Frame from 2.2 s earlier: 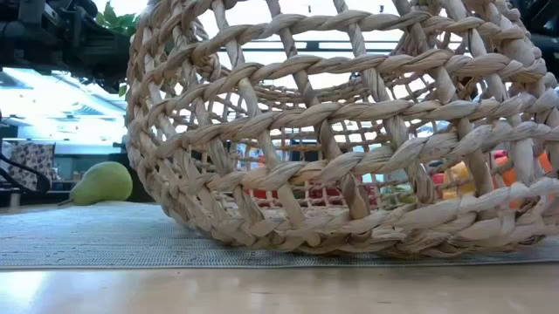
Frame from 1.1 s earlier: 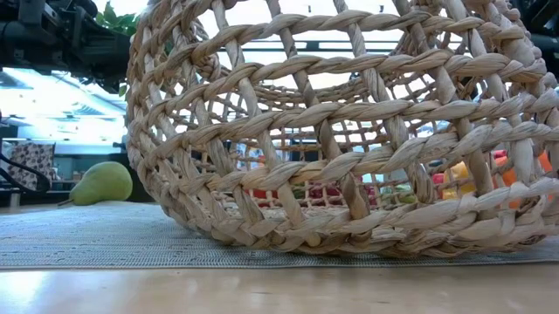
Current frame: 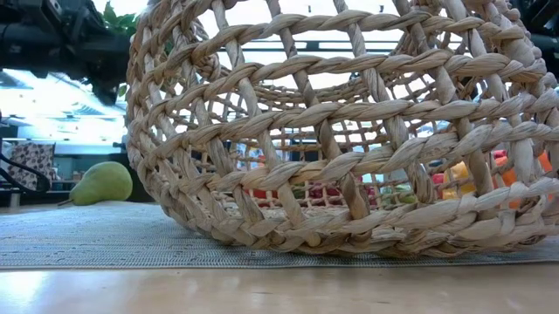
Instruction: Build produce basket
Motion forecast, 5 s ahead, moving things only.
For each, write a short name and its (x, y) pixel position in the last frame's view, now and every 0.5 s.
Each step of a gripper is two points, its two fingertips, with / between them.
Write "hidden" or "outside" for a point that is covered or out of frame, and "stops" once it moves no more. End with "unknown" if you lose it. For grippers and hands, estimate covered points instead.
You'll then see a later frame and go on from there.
green pear: (101, 184) (101, 184) (101, 184) (101, 184) (101, 184) (101, 184) (107, 184) (107, 183) (107, 183) (115, 184) (121, 184)
left gripper: (172, 75)/(176, 77) (164, 110)/(170, 110) (148, 139)/(159, 138) (137, 149)/(154, 147) (122, 153)/(143, 156) (102, 163)/(128, 172) (114, 161)/(134, 169) (89, 155)/(111, 161) (61, 179)/(86, 188) (90, 193)/(110, 203) (99, 194)/(110, 203)

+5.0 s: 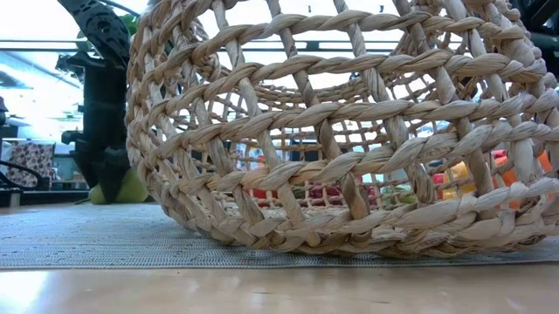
green pear: (121, 184) (148, 152) (175, 119) (223, 41) hidden hidden hidden hidden (342, 24) (349, 76) (352, 135)
left gripper: (99, 194)/(110, 203) (130, 164)/(141, 169) (162, 134)/(173, 136) (207, 59)/(218, 56) outside outside outside (315, 23)/(337, 22) (310, 66)/(347, 58) (313, 99)/(352, 93) (306, 129)/(349, 121)

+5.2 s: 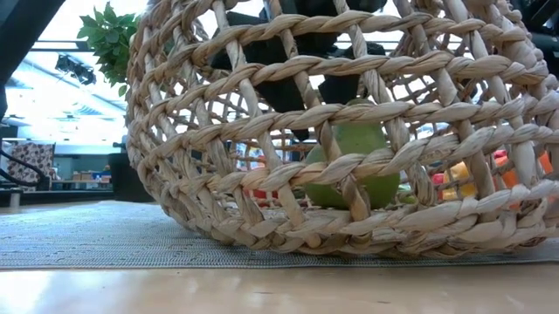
green pear: (353, 159) (352, 159) (352, 159) (352, 159) (352, 159) (352, 159) (354, 158) (355, 158) (357, 157) (361, 158) (366, 159)
woven wicker basket: (348, 120) (348, 120) (348, 120) (348, 120) (348, 120) (348, 120) (350, 120) (353, 120) (356, 120) (360, 120) (364, 120)
left gripper: (304, 141)/(348, 133) (298, 103)/(332, 101) (291, 65)/(317, 69) (270, 88)/(290, 91) (238, 123)/(260, 121) (227, 145)/(251, 140) (233, 158)/(259, 151) (240, 170)/(267, 162) (245, 181)/(274, 172) (249, 186)/(278, 176) (250, 186)/(275, 177)

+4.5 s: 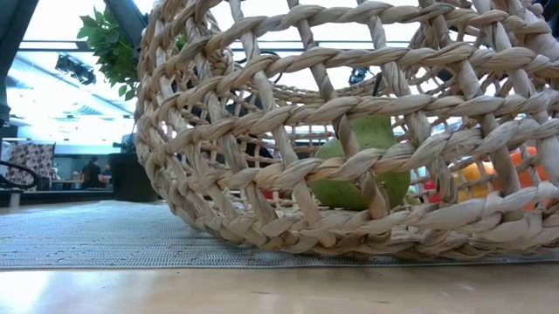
red tomato: (266, 184) (262, 183) (266, 170) (269, 151) (269, 110) (268, 69) (279, 26) hidden hidden (346, 4) (351, 29)
left gripper: (249, 186)/(278, 176) (250, 186)/(275, 177) (250, 172)/(271, 165) (250, 152)/(268, 147) (252, 113)/(270, 103) (253, 73)/(271, 60) (261, 25)/(279, 15) outside outside outside outside

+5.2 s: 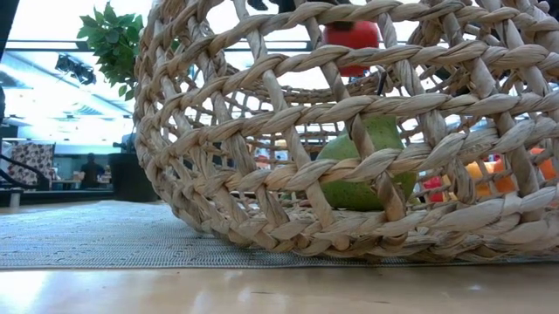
green pear: (366, 159) (366, 159) (389, 160) (409, 163) (398, 161) stops
red tomato: (350, 47) (332, 113) (315, 158) (320, 177) stops
left gripper: (342, 30)/(357, 25) (334, 96)/(359, 88) (313, 143)/(346, 135) (314, 127)/(344, 125) (320, 60)/(346, 70) (311, 37)/(327, 41) outside outside outside (179, 17)/(187, 19) (183, 21)/(189, 24)

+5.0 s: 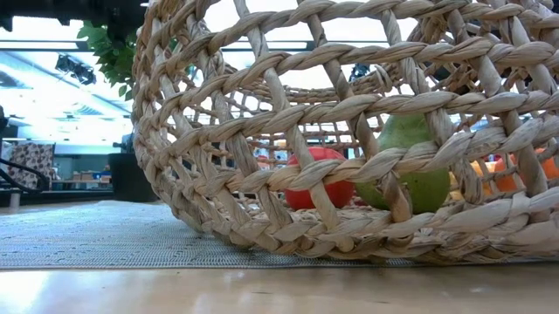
green pear: (403, 162) (403, 162) (403, 162) (403, 162) (403, 162) (403, 162) (410, 165) (429, 171) (457, 171) stops
red tomato: (319, 179) (319, 179) (319, 179) (319, 179) (319, 179) (319, 179) (326, 179) (346, 180) stops
woven wicker basket: (363, 120) (363, 120) (363, 120) (363, 120) (363, 120) (363, 120) (372, 119) (392, 117) stops
left gripper: (183, 21)/(189, 24) (184, 25)/(190, 27) (183, 29)/(189, 32) (182, 35)/(187, 38) (182, 58)/(187, 60) (182, 78)/(187, 81) (173, 83)/(178, 86) (152, 80)/(155, 84) (148, 79)/(150, 84) stops
right gripper: (463, 87)/(473, 91) (463, 87)/(473, 91) (463, 87)/(473, 91) (463, 87)/(473, 91) (463, 87)/(473, 91) (463, 87)/(473, 91) (466, 77)/(480, 80) (474, 51)/(495, 54) (450, 35)/(472, 38) (383, 22)/(419, 26) (347, 33)/(383, 31)

